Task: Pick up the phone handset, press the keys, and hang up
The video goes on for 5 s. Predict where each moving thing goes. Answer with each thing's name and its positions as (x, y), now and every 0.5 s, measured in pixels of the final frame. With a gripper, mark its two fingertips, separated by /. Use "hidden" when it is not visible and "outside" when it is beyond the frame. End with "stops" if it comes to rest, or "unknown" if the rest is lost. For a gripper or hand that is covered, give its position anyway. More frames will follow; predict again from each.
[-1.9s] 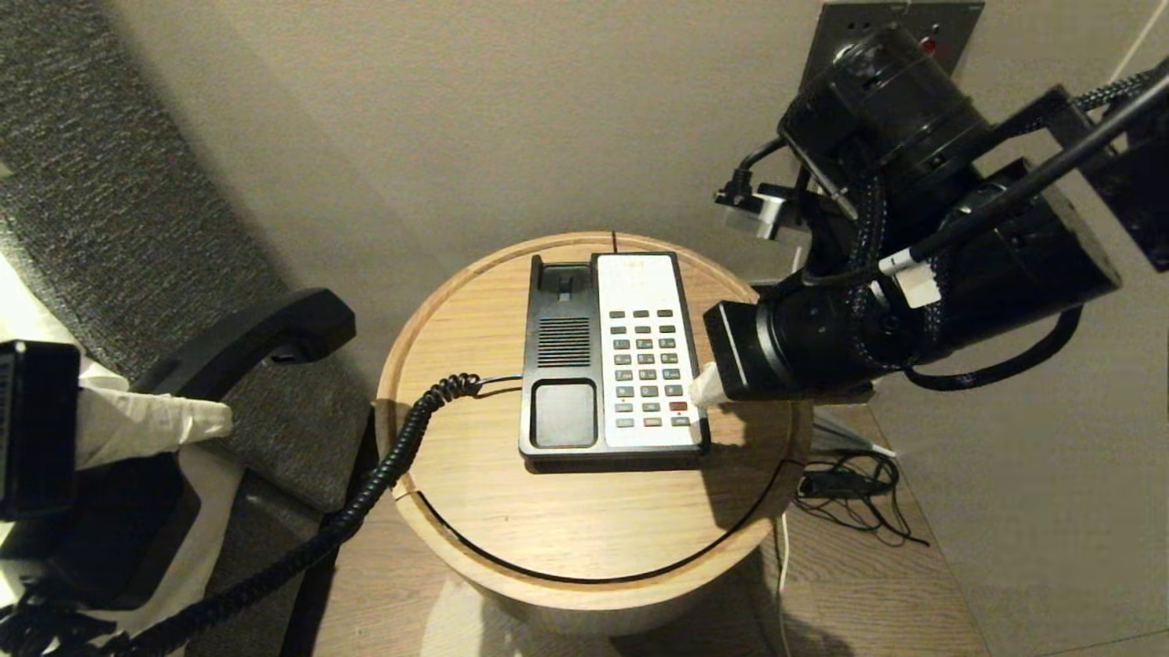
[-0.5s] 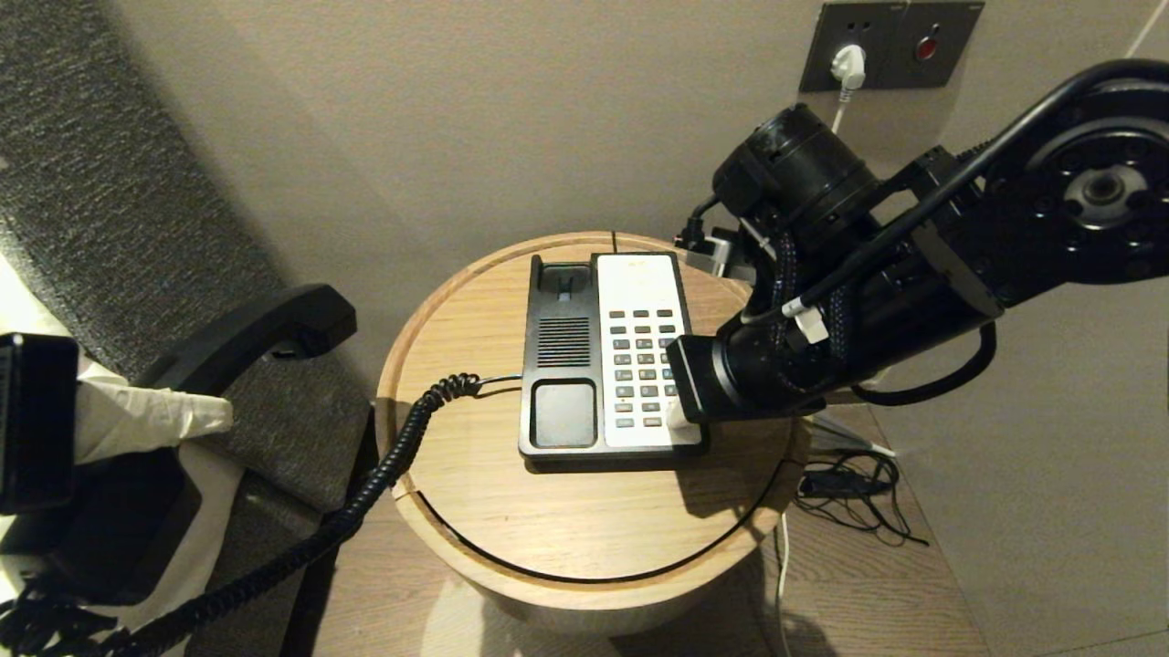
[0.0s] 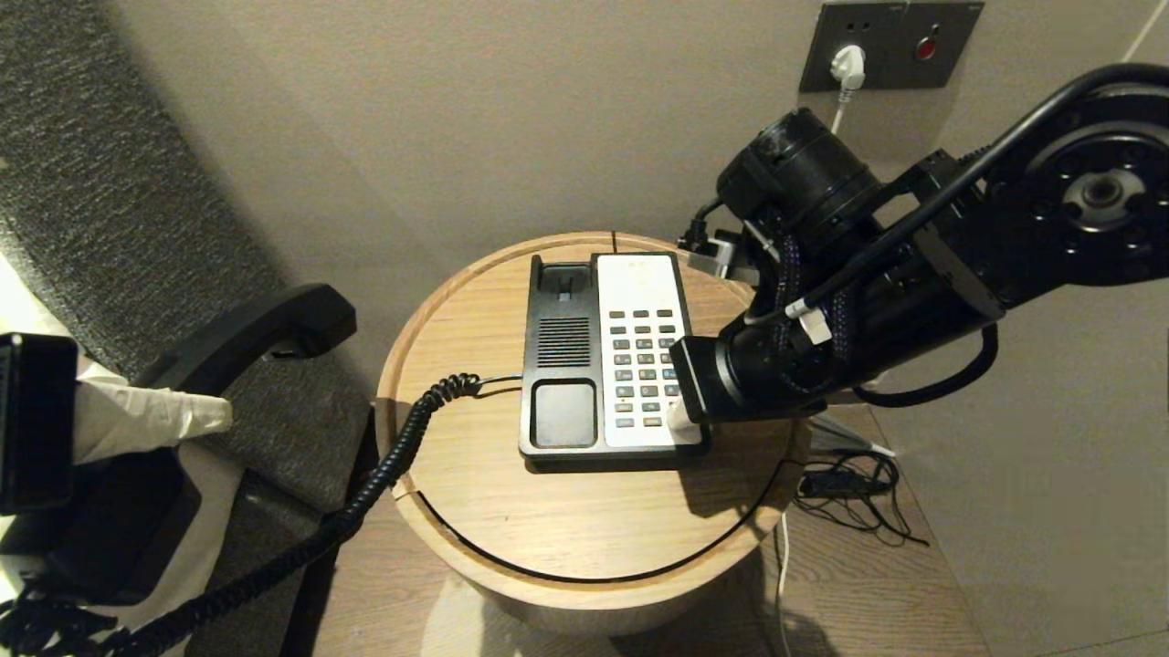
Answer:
black corded phone handset: (175, 443) (174, 445) (175, 448) (186, 439) (185, 431) (193, 404) (282, 369) (393, 330) (504, 292) (555, 329) (555, 338)
robot's left gripper: (153, 418)/(219, 409) (151, 420)/(217, 411) (151, 422)/(217, 414) (166, 417)/(231, 410) (162, 408)/(228, 400) (172, 382)/(237, 372) (236, 309)/(299, 300) (346, 267)/(408, 263) (478, 262)/(535, 261) (525, 301)/(579, 302) (521, 314)/(572, 316)
robot's right gripper: (679, 417)/(681, 417) (684, 417)/(687, 417) (702, 387)/(705, 387) (818, 297)/(820, 298) (1072, 246)/(1074, 248) outside outside outside outside outside outside

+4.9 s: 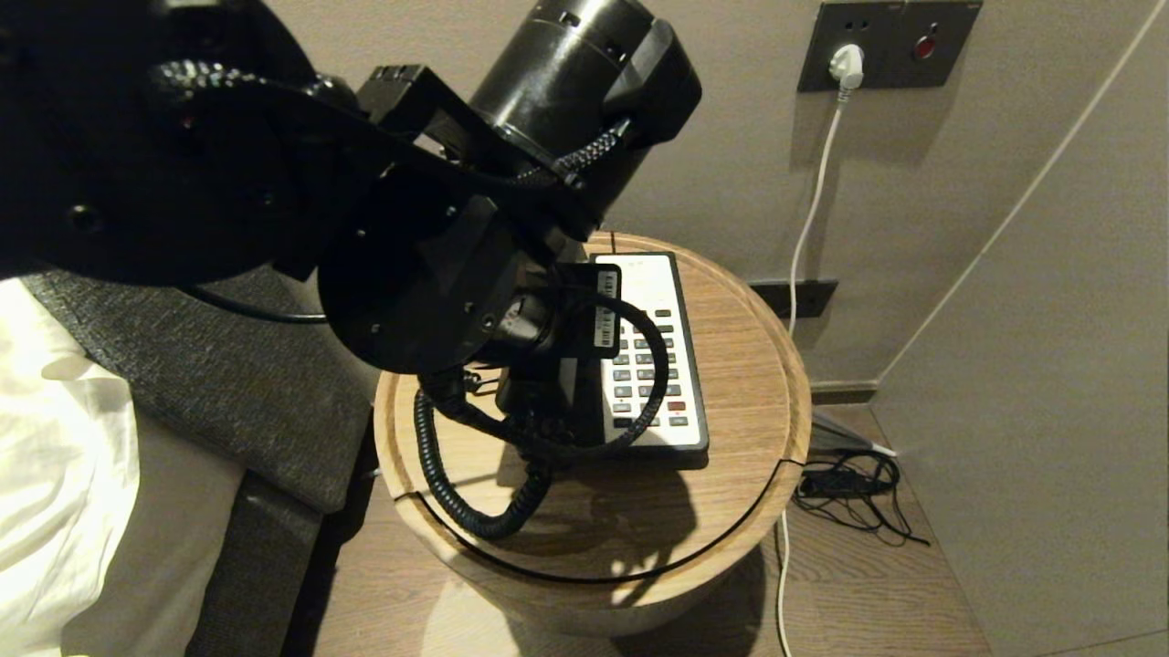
robot's left gripper: (524, 313)/(575, 315) (525, 313)/(574, 316) (539, 320)/(587, 323) (545, 335)/(591, 339) (548, 343)/(594, 348) (527, 341)/(616, 347) (512, 326)/(600, 330) (475, 317)/(480, 317) (356, 295)/(362, 294) (317, 297)/(323, 296) (254, 316)/(260, 315)
robot's right gripper: outside outside outside outside outside outside outside (1157, 404)/(1158, 405) (997, 356)/(998, 358) (806, 352)/(808, 353) (758, 381)/(761, 382)

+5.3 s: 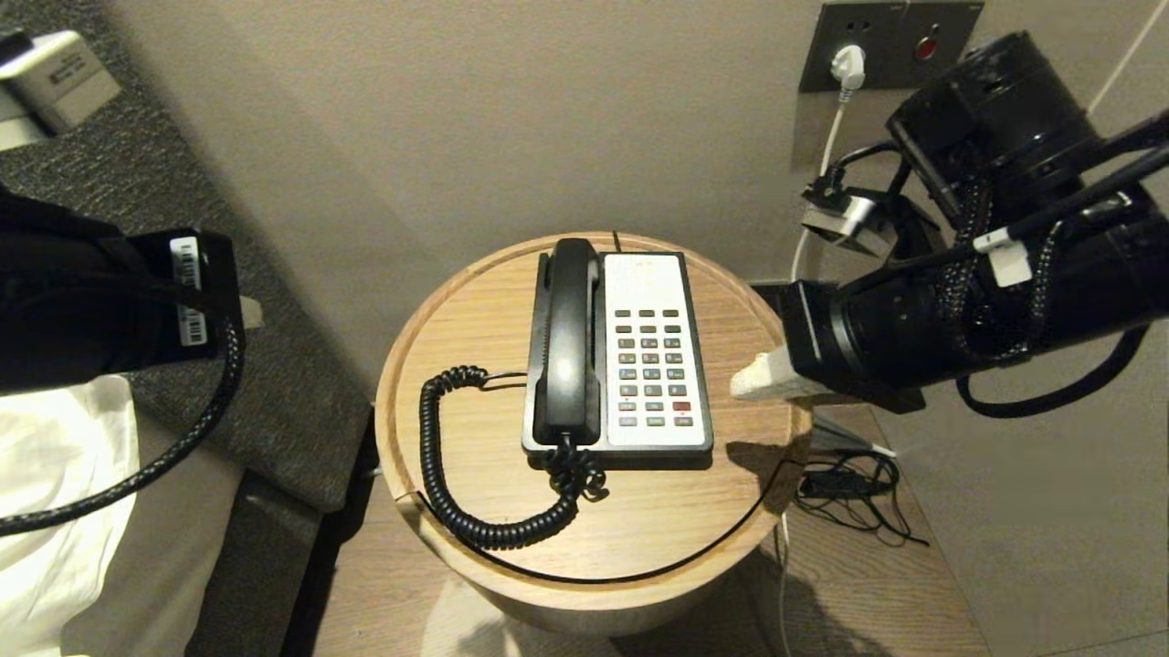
robot's left gripper: (244, 311)/(250, 310) (233, 311)/(240, 310) (228, 308)/(235, 307) (230, 311)/(236, 310) (227, 313)/(233, 312) (140, 343)/(148, 342) outside outside outside outside outside
robot's right gripper: (736, 388)/(738, 388) (700, 401)/(702, 401) (688, 412)/(690, 412) (683, 417)/(686, 417) (690, 401)/(692, 402) (774, 354)/(776, 355) (1039, 359)/(1041, 361) outside outside outside outside

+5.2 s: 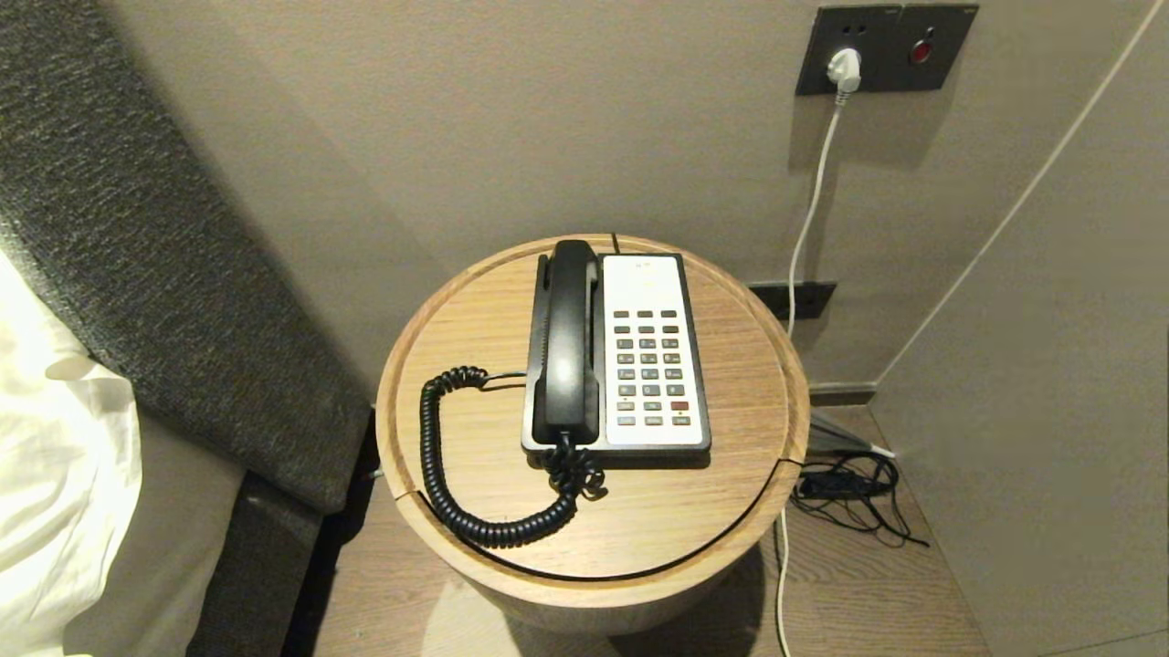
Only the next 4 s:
black corded phone handset: (568, 341) (568, 341) (568, 341) (568, 341) (568, 341) (568, 343) (569, 351) (572, 363) (574, 370)

